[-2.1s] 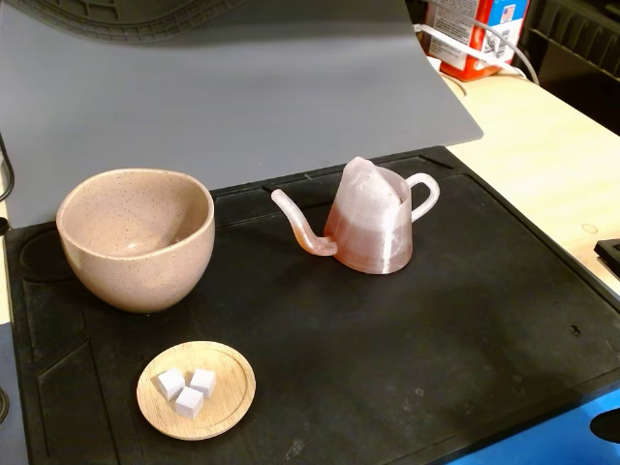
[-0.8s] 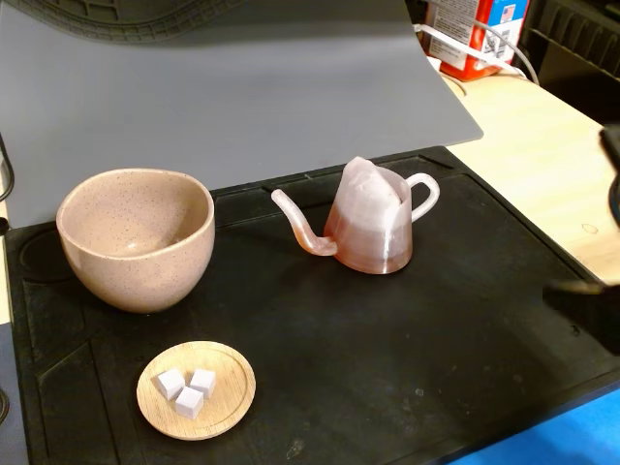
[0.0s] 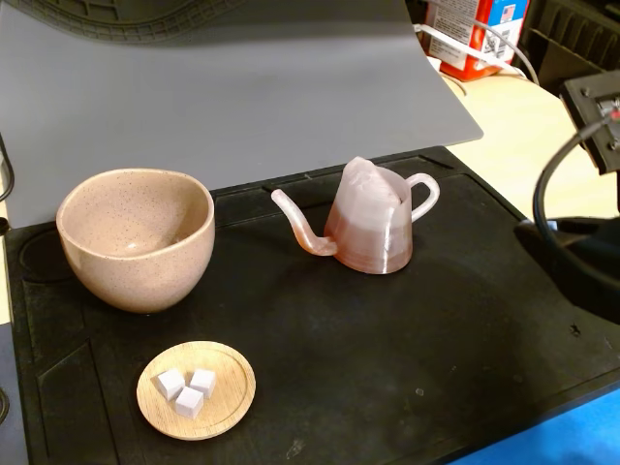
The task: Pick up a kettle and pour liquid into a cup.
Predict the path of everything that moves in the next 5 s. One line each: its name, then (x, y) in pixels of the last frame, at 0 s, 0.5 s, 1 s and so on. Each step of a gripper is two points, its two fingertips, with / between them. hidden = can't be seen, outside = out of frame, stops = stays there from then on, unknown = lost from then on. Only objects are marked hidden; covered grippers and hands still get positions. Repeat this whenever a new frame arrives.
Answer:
gripper: (525, 214)/(523, 214) (512, 217)/(496, 223) (477, 166)/(462, 173) (456, 197)/(425, 214) (445, 201)/(415, 220) (435, 196)/(405, 215) (426, 171)/(396, 189) (417, 184)/(387, 202) (414, 173)/(385, 191) (422, 163)/(393, 180) (418, 170)/(390, 186)

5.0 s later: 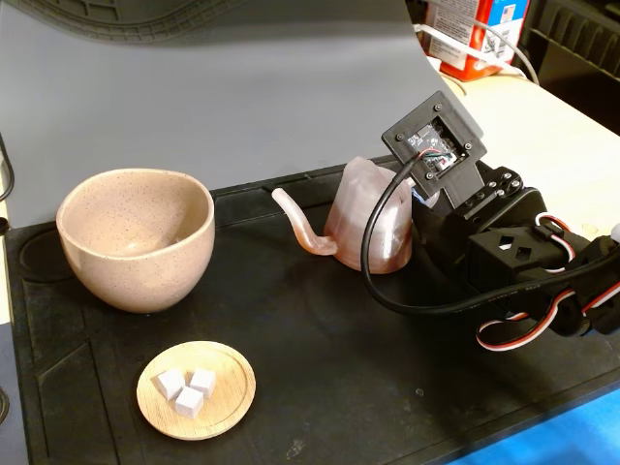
translucent pink kettle: (367, 219) (368, 219) (370, 218) (371, 218) (371, 218) (369, 209) (363, 187) (354, 146) (333, 129) (324, 128) (312, 127)
gripper: (418, 170)/(390, 186) (420, 169)/(396, 182) (428, 166)/(406, 178) (432, 164)/(427, 167) (432, 164)/(430, 166) (427, 144)/(425, 145) (424, 108)/(421, 109) (406, 71)/(403, 72) (384, 50)/(381, 52) (385, 51)/(383, 52) (367, 51)/(364, 53)

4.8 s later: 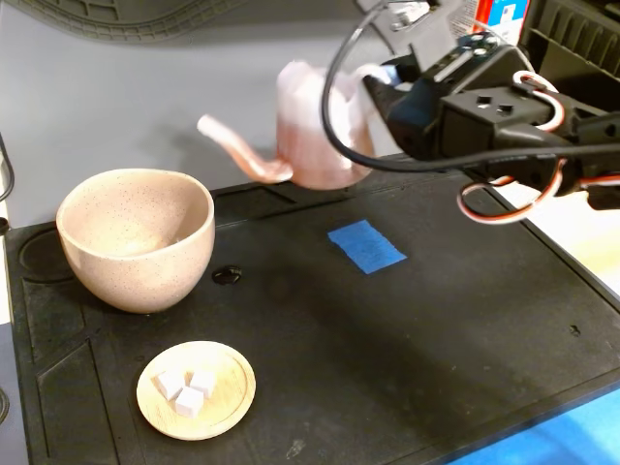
translucent pink kettle: (318, 128) (304, 126) (291, 124) (277, 122) (277, 122) (277, 122) (279, 105) (303, 127) (346, 166) (366, 201) (361, 207)
gripper: (374, 60)/(372, 61) (353, 53)/(351, 55) (333, 20)/(331, 22) (308, 14)/(306, 17) (309, 14)/(307, 17) (309, 14)/(307, 17) (317, 14)/(315, 17) (366, 49)/(363, 50) (412, 101)/(410, 102) (419, 145)/(417, 146) (416, 155)/(414, 156)

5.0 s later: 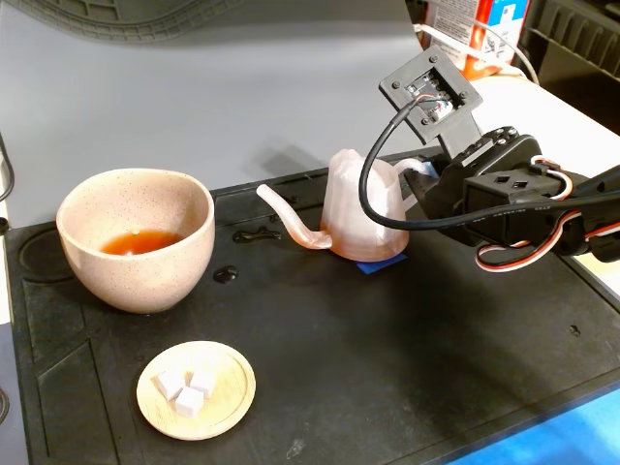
gripper: (416, 155)/(414, 156) (421, 153)/(420, 154) (421, 153)/(420, 154) (420, 152)/(405, 162) (414, 167)/(399, 178) (433, 174)/(418, 185) (486, 165)/(467, 176) (513, 67)/(512, 67) outside (598, 141)/(597, 140) (574, 291)/(573, 291)

